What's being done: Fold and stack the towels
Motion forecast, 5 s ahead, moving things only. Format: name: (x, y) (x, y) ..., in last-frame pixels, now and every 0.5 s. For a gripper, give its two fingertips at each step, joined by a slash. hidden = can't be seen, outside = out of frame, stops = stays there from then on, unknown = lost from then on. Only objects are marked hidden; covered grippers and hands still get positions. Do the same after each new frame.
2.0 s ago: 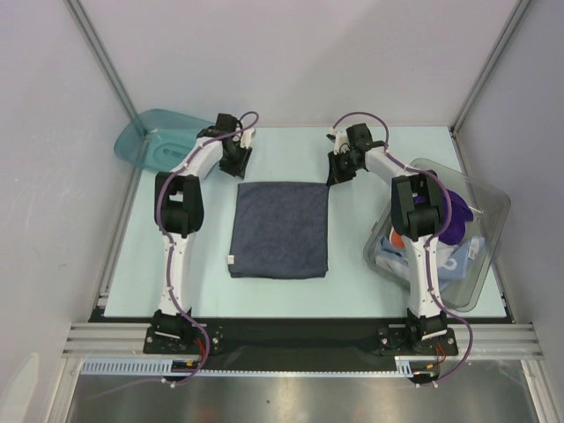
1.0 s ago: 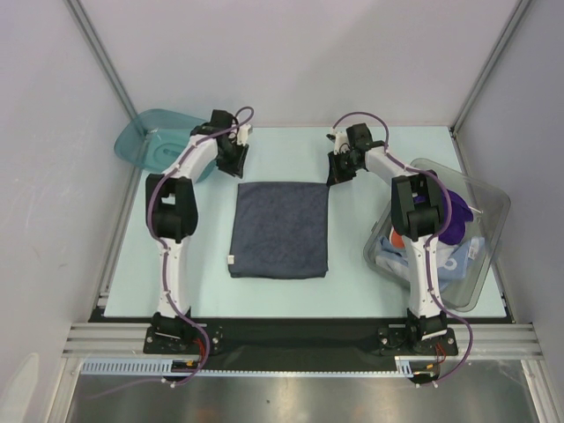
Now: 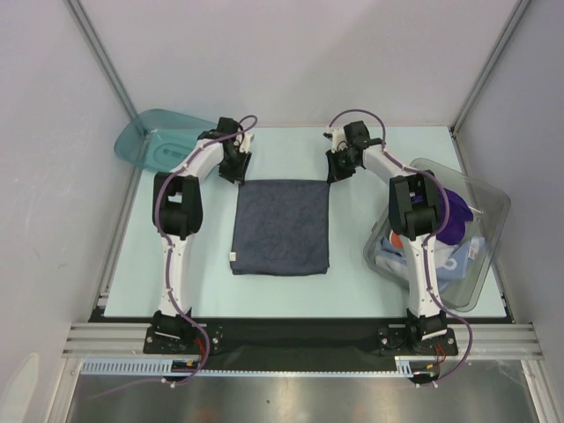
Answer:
robot's left gripper: (235, 183)/(243, 185) (239, 176)/(246, 179) (244, 182)/(245, 182) (245, 181)/(245, 181) (241, 172)/(241, 172) (238, 165)/(238, 165) (231, 176)/(231, 176) (231, 194)/(231, 194) (227, 219)/(227, 219) (226, 234)/(226, 234) (227, 241)/(227, 241)
robot's right gripper: (329, 182)/(329, 182) (329, 182)/(329, 182) (329, 182)/(329, 182) (329, 182)/(329, 182) (332, 179)/(332, 179) (331, 171)/(331, 171) (328, 179)/(328, 179) (330, 209)/(330, 209) (329, 222)/(329, 222) (331, 239)/(331, 239) (330, 244)/(330, 244)

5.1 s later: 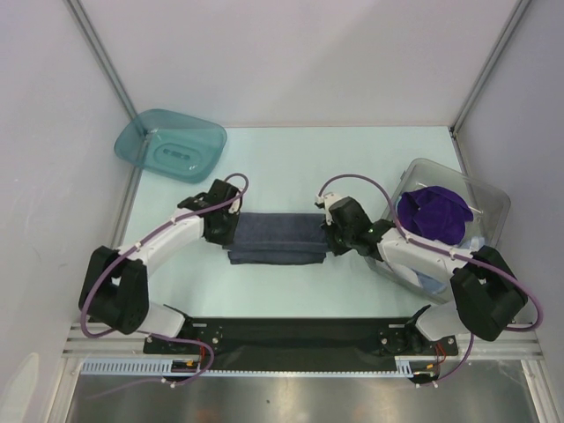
dark gray towel: (278, 238) (278, 239) (278, 239) (278, 239) (278, 239) (278, 239) (278, 239) (278, 239) (278, 239) (270, 228) (250, 201)
robot's left gripper: (226, 244)/(226, 244) (212, 240)/(227, 242) (230, 249)/(245, 248) (228, 228)/(247, 226) (224, 224)/(239, 220) (219, 217)/(236, 214) (223, 240)/(241, 236) (227, 243)/(241, 239) (239, 243)/(239, 243) (230, 227)/(230, 227) (221, 173)/(221, 173)
robot's right gripper: (330, 246)/(330, 246) (328, 256)/(334, 253) (324, 257)/(328, 256) (322, 246)/(327, 244) (322, 218)/(326, 218) (323, 215)/(328, 214) (315, 200)/(337, 196) (317, 207)/(340, 202) (318, 207)/(340, 203) (321, 205)/(344, 201) (323, 203)/(346, 199)

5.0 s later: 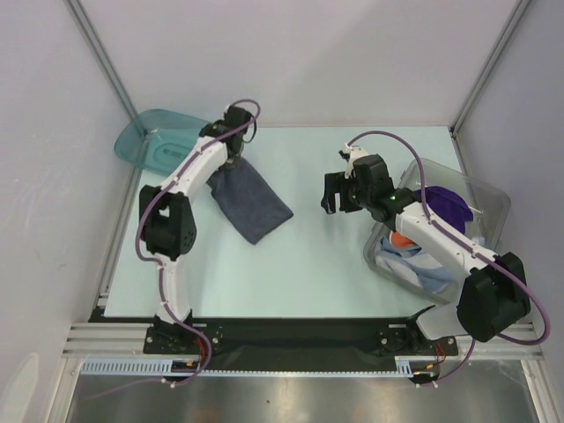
dark gray towel: (248, 199) (217, 167) (198, 157) (190, 156) (181, 155) (174, 154) stops
purple towel: (435, 215) (435, 215) (435, 215) (435, 215) (435, 215) (435, 215) (435, 215) (435, 215) (433, 215) (431, 212) (388, 168)
robot's left gripper: (221, 168)/(221, 168) (180, 138)/(180, 138) (161, 131)/(161, 131) (150, 133)/(150, 133) (150, 139)/(150, 139) (138, 141)/(156, 140) (165, 103)/(195, 103) (248, 185)/(276, 193) (259, 214)/(284, 227) (257, 216)/(282, 229) (224, 198)/(254, 203)
robot's right gripper: (323, 203)/(346, 198) (321, 196)/(345, 191) (322, 196)/(345, 191) (319, 195)/(343, 190) (318, 192)/(343, 186) (316, 188)/(341, 182) (320, 183)/(346, 179) (399, 175)/(427, 190) (431, 205)/(449, 223) (444, 217)/(445, 217) (404, 124)/(405, 124)

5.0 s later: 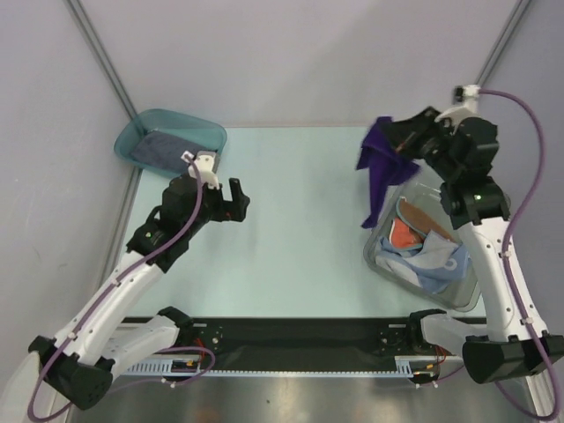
purple towel: (385, 165) (282, 228) (277, 235) (274, 241) (274, 241) (274, 241) (276, 232) (278, 207) (300, 172) (295, 224) (310, 206)
robot's left gripper: (217, 195)/(248, 199) (210, 197)/(241, 196) (213, 241)/(236, 232) (205, 265)/(225, 251) (211, 263)/(227, 251) (216, 263)/(229, 252) (222, 266)/(222, 266) (223, 210)/(223, 210) (218, 156)/(218, 156) (197, 162)/(197, 162) (240, 115)/(240, 115)
robot's right gripper: (381, 126)/(381, 126) (315, 237)/(331, 237) (292, 190)/(304, 189) (245, 194)/(253, 190) (242, 198)/(248, 194) (243, 201)/(245, 199) (248, 199)/(248, 199) (281, 160)/(281, 160) (358, 127)/(358, 127) (385, 147)/(385, 147) (356, 90)/(356, 90)

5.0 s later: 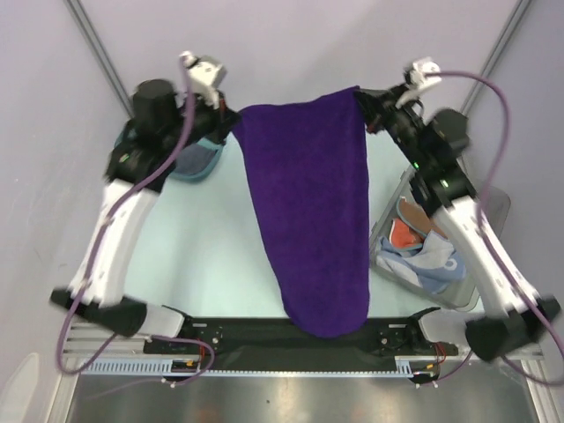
purple towel: (310, 206) (294, 180) (296, 178) (298, 192) (299, 204) (300, 209) stops
robot's left gripper: (240, 115)/(240, 115) (247, 101)/(247, 101) (249, 116)/(249, 116) (252, 138)/(252, 138) (254, 188)/(254, 188) (258, 200)/(258, 200) (257, 217)/(257, 217) (260, 222)/(260, 222) (260, 236)/(261, 237) (258, 242)/(261, 245) (252, 226)/(262, 232)
robot's right gripper: (356, 90)/(356, 90) (335, 95)/(335, 95) (335, 106)/(335, 106) (340, 132)/(340, 132) (338, 173)/(338, 173) (344, 189)/(344, 189) (345, 206)/(345, 206) (348, 211)/(348, 211) (346, 222)/(346, 221) (344, 223)/(348, 222) (343, 204)/(347, 203)

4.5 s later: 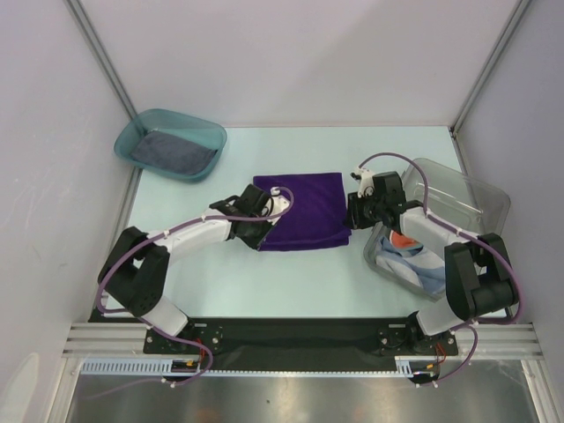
purple towel: (300, 212) (300, 213) (300, 213) (300, 213) (300, 213) (300, 210) (299, 206) (297, 201) stops
robot's left gripper: (258, 242)/(261, 245) (254, 229)/(263, 235) (247, 176)/(257, 178) (246, 170)/(257, 172) (249, 179)/(259, 181) (257, 179)/(257, 179) (257, 169)/(257, 169) (250, 168)/(256, 168) (242, 165)/(255, 167) (248, 211)/(259, 211) (239, 222)/(249, 222)
robot's right gripper: (344, 223)/(348, 221) (344, 206)/(348, 205) (336, 184)/(342, 184) (339, 174)/(344, 174) (337, 173)/(340, 173) (339, 171)/(339, 171) (340, 166)/(340, 166) (337, 166)/(341, 167) (345, 165)/(349, 166) (336, 218)/(336, 218) (336, 226)/(336, 226)

